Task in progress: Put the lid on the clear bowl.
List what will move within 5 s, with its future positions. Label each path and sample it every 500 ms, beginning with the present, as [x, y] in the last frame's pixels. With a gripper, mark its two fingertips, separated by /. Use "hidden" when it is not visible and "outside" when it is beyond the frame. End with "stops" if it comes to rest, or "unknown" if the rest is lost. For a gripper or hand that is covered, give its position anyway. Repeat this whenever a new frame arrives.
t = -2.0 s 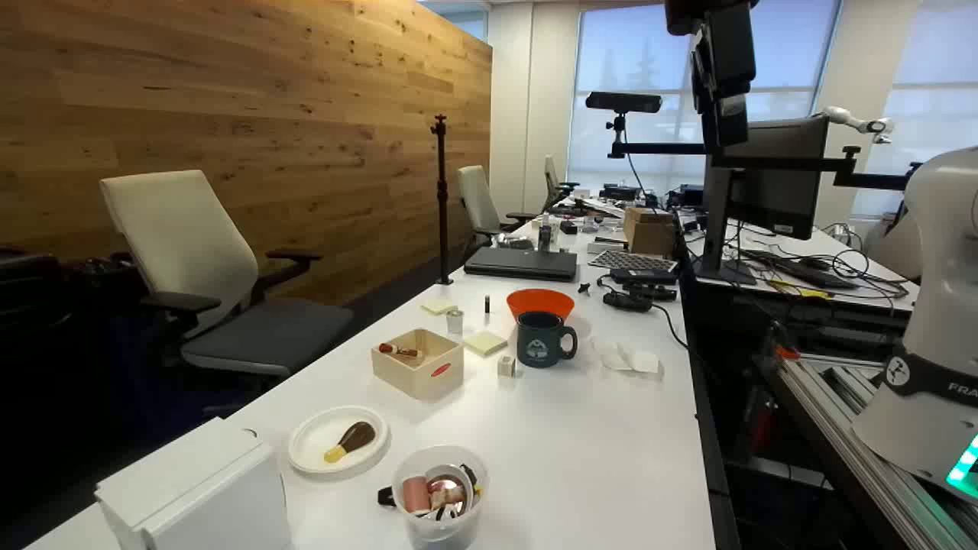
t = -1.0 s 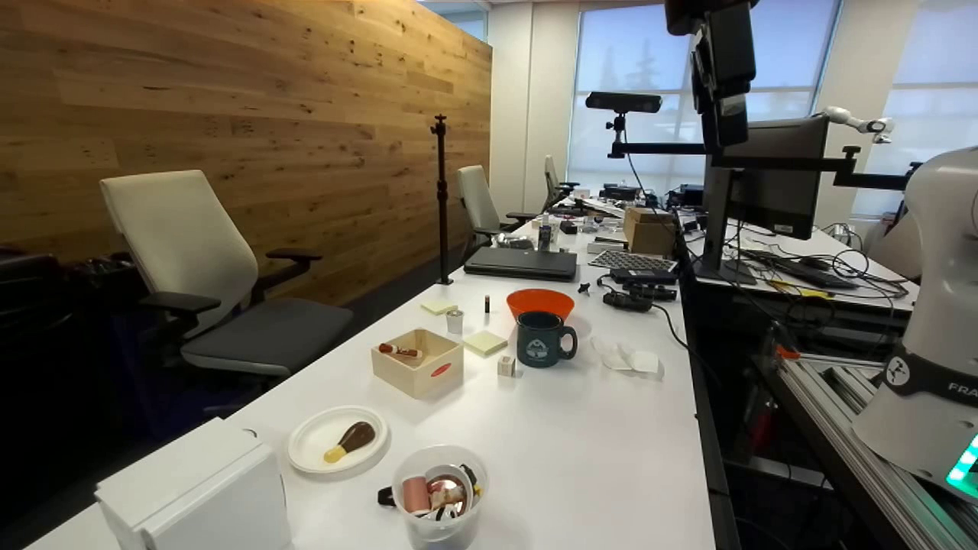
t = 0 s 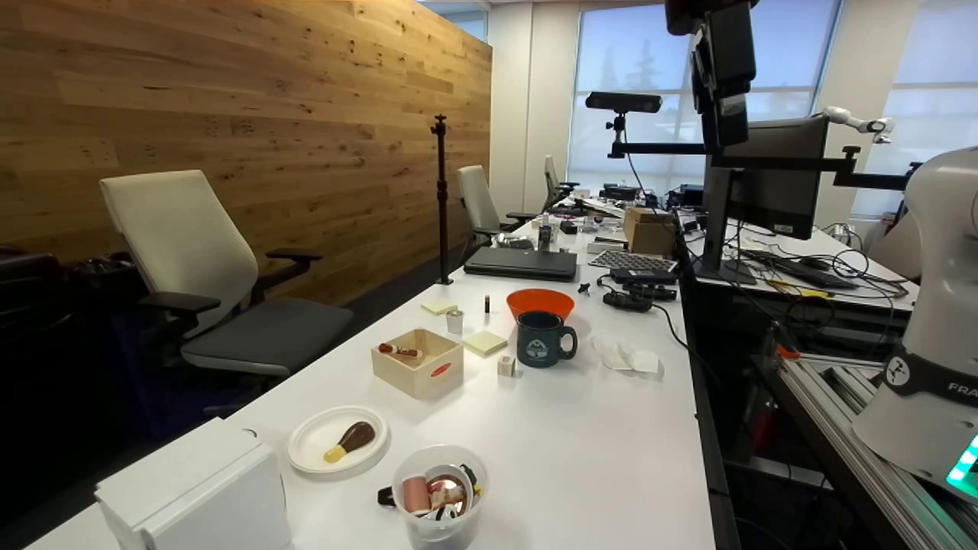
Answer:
gripper: [714, 147]/[727, 146] [714, 148]/[727, 146] [660, 138]/[668, 130] [590, 157]/[613, 162] [547, 203]/[597, 224] [530, 221]/[581, 246] [417, 271]/[455, 312] [346, 336]/[379, 386] [327, 410]/[361, 469] [342, 465]/[374, 525] [340, 489]/[367, 548]

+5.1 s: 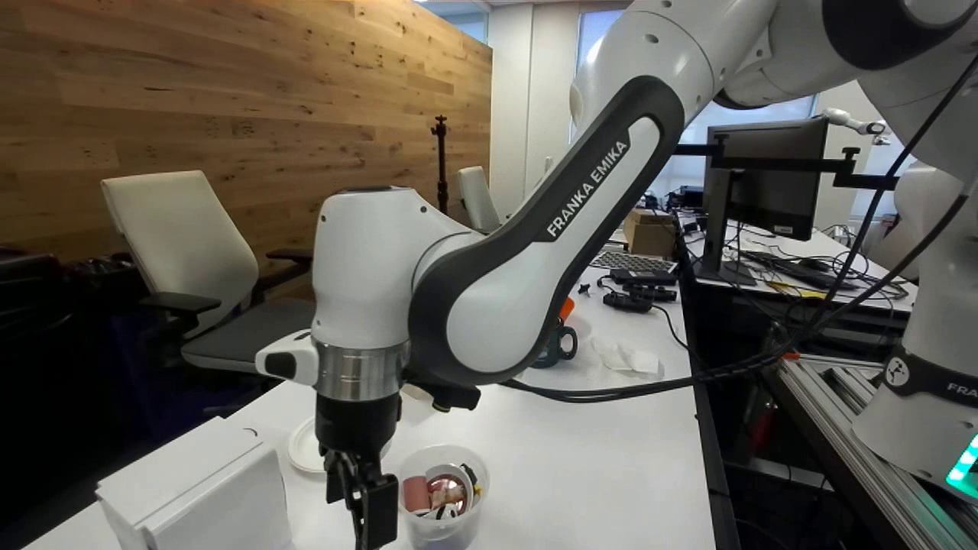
gripper: [339, 497]/outside [340, 514]/outside [361, 516]/outside [385, 537]/outside [399, 548]/outside outside outside outside outside outside outside

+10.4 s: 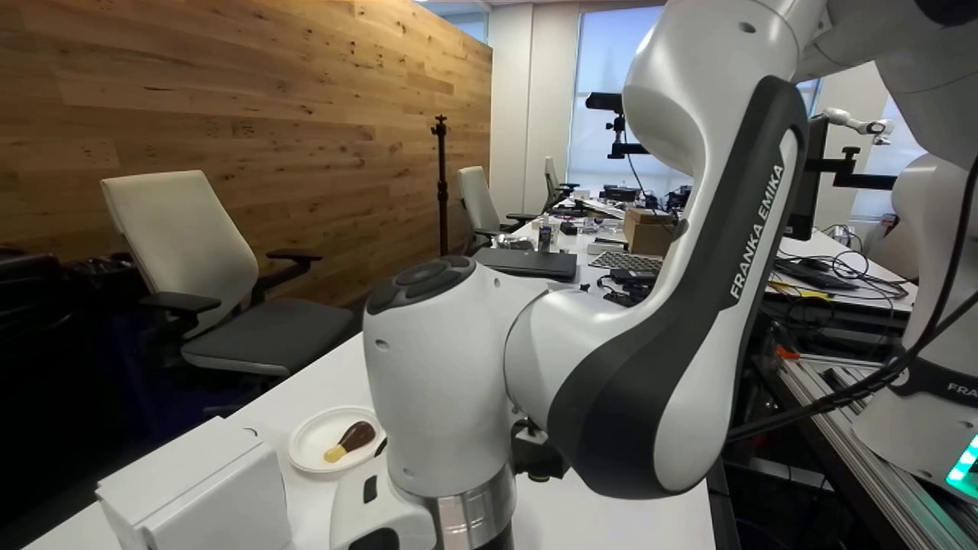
clear lid with black marker: hidden hidden hidden hidden hidden hidden hidden [355, 527] [377, 499] [414, 475] [435, 457]
gripper: outside outside outside outside outside outside outside outside [417, 510]/[426, 517] [446, 491]/[453, 499] [464, 476]/[470, 484]

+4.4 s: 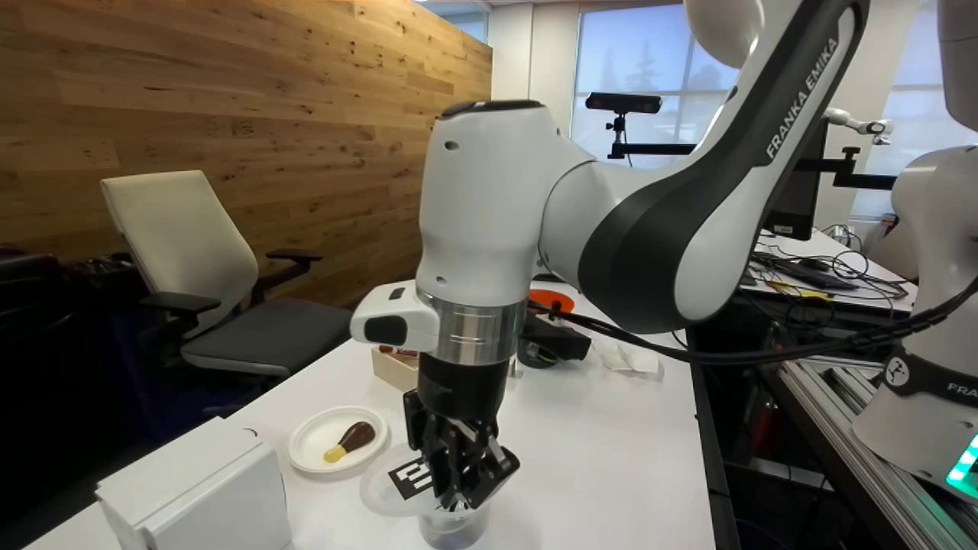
clear lid with black marker: [410, 480] [431, 458] [452, 460] [471, 463] [470, 465] [468, 468] [455, 483] [443, 490] [440, 487] stops
gripper: [442, 494]/[450, 502] [459, 475]/[465, 483] [492, 497]/[498, 506] [497, 484]/[502, 493] [494, 477]/[499, 486] [495, 491]/[501, 500] [484, 516]/[489, 525] [473, 519]/[478, 529] [464, 513]/[469, 523] stops

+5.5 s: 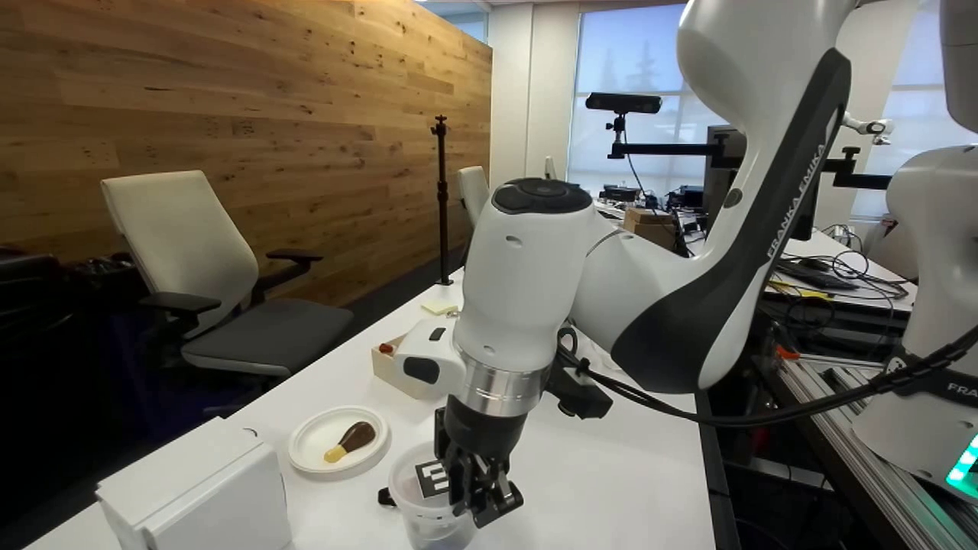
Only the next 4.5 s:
gripper: [457, 503]/[461, 512] [458, 507]/[463, 516] [456, 507]/[467, 527] [451, 492]/[484, 548] [445, 484]/outside [427, 467]/[462, 536] [430, 470]/[465, 540] [445, 494]/outside [456, 512]/outside [457, 513]/outside

